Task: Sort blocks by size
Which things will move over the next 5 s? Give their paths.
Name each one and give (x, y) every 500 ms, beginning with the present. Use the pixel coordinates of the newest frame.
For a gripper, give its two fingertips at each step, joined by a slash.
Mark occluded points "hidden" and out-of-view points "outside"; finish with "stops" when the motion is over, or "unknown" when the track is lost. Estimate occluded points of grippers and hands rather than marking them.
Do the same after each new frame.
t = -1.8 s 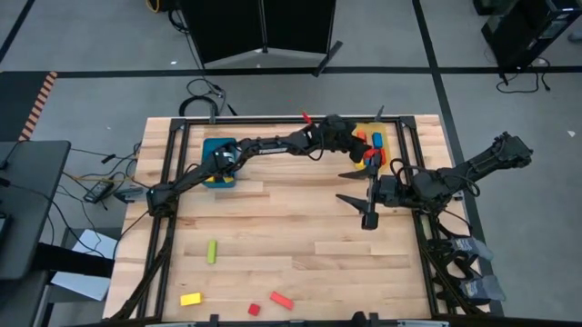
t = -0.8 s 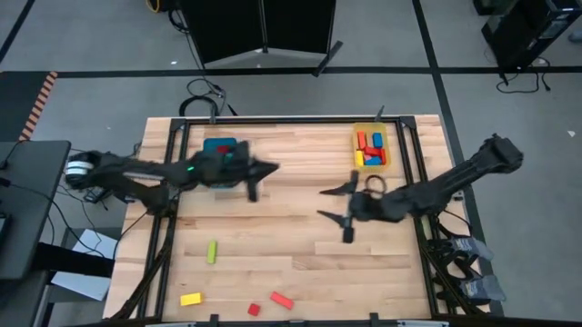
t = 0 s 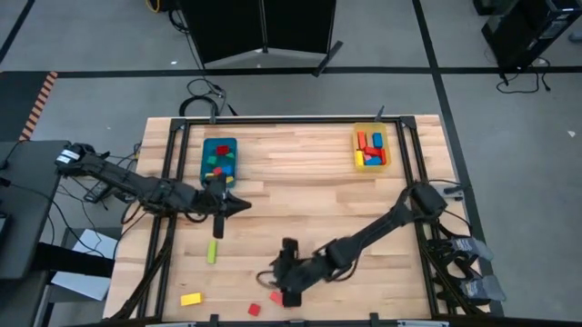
robot's left gripper: (251, 204)/(251, 205) (251, 207)/(251, 207) (251, 207)/(251, 207) (251, 207)/(251, 207) (251, 206)/(251, 207) (251, 206)/(251, 206) (251, 206)/(251, 206) (251, 206)/(251, 206) (251, 202)/(251, 202) (250, 193)/(250, 193) (247, 209)/(249, 218)
robot's right gripper: (270, 283)/(270, 266) (271, 304)/(272, 286) (276, 305)/(277, 288) (280, 307)/(280, 290) (284, 298)/(284, 284) (286, 291)/(286, 284) (272, 260)/(273, 252) (298, 182)/(301, 175) (357, 147)/(364, 144) (364, 139)/(375, 136) (336, 152)/(348, 143)

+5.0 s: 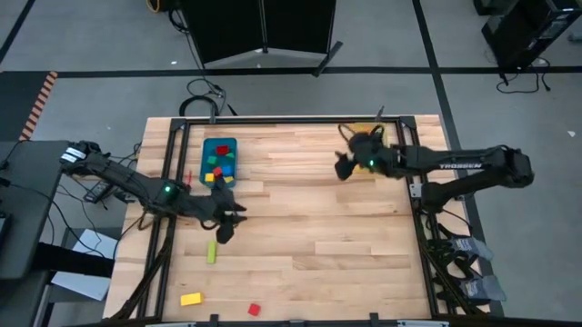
long light green block: (212, 252) hidden hidden hidden hidden hidden (297, 213) (351, 163) (376, 146) (376, 149) (377, 152)
robot's left gripper: (247, 209)/(249, 218) (210, 231)/(215, 239) (201, 236)/(210, 243) (205, 247)/(220, 257) (210, 251)/(220, 258) (224, 249)/(228, 253) (295, 211)/(298, 217) (351, 168)/(353, 173) (373, 148)/(376, 152) (368, 141)/(374, 150) (360, 154)/(360, 154)
robot's right gripper: (336, 152)/(348, 143) (308, 188)/(316, 176) (298, 194)/(305, 181) (297, 193)/(304, 180) (297, 192)/(304, 181) (297, 193)/(304, 181) (316, 186)/(320, 171) (331, 190)/(334, 174) (331, 190)/(335, 174) (331, 191)/(335, 174) (333, 201)/(336, 184)

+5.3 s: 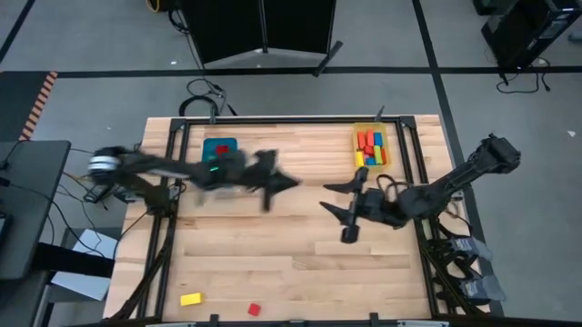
small red cube: (254, 310) (254, 310) (254, 310) (254, 310) (254, 310) (254, 310) hidden (241, 284) (217, 232) (212, 180) (214, 166)
robot's left gripper: (303, 180)/(303, 180) (242, 210)/(242, 211) (232, 232)/(232, 232) (228, 236)/(228, 237) (228, 236)/(228, 237) (228, 236)/(228, 237) (228, 236)/(228, 237) (228, 236)/(228, 237) (229, 232)/(228, 233) (217, 225)/(217, 226) (219, 217)/(219, 218)
robot's right gripper: (320, 202)/(324, 186) (273, 242)/(275, 227) (261, 310)/(256, 291) (258, 325)/(250, 303) (256, 320)/(249, 299) (255, 319)/(247, 299) (256, 319)/(248, 301) (253, 315)/(247, 302) (219, 265)/(216, 256) (211, 162)/(213, 154) (203, 169)/(208, 147)

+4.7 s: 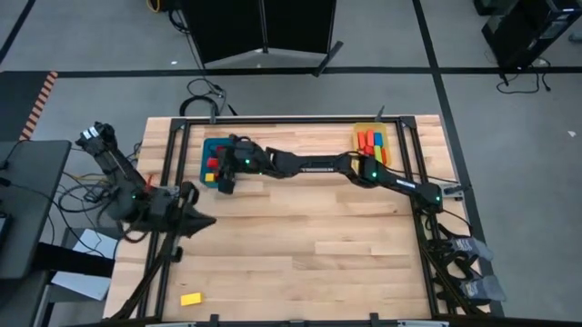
long yellow block: (191, 299) (191, 299) (191, 299) hidden hidden hidden hidden hidden (326, 171) (364, 146) (368, 154)
robot's left gripper: (218, 218)/(218, 219) (220, 222)/(220, 223) (218, 232)/(218, 233) (225, 259)/(224, 268) (199, 281)/(200, 296) (189, 293)/(191, 315) (194, 292)/(196, 304) (250, 256)/(252, 264) (329, 174)/(331, 180) (365, 148)/(367, 153) (370, 142)/(375, 150)
robot's right gripper: (208, 164)/(210, 154) (201, 171)/(205, 149) (228, 167)/(231, 154) (290, 208)/(293, 196) (296, 218)/(300, 205) (296, 218)/(300, 206) (297, 220)/(300, 208) (309, 226)/(313, 214) (329, 236)/(333, 223) (332, 236)/(337, 223) (333, 234)/(338, 221)

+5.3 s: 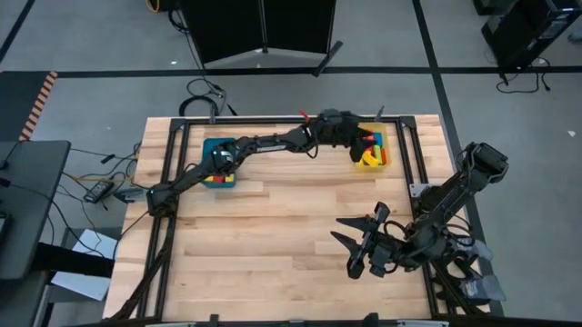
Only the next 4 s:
robot's left gripper: (372, 134)/(377, 142) (368, 142)/(368, 142) (276, 159)/(276, 159) (237, 175)/(237, 175) (234, 181)/(234, 181) (229, 187)/(229, 187) stops
robot's right gripper: (332, 233)/(338, 220) (326, 231)/(329, 224) (297, 210)/(297, 209) (345, 186)/(345, 186) (362, 189)/(362, 189) stops

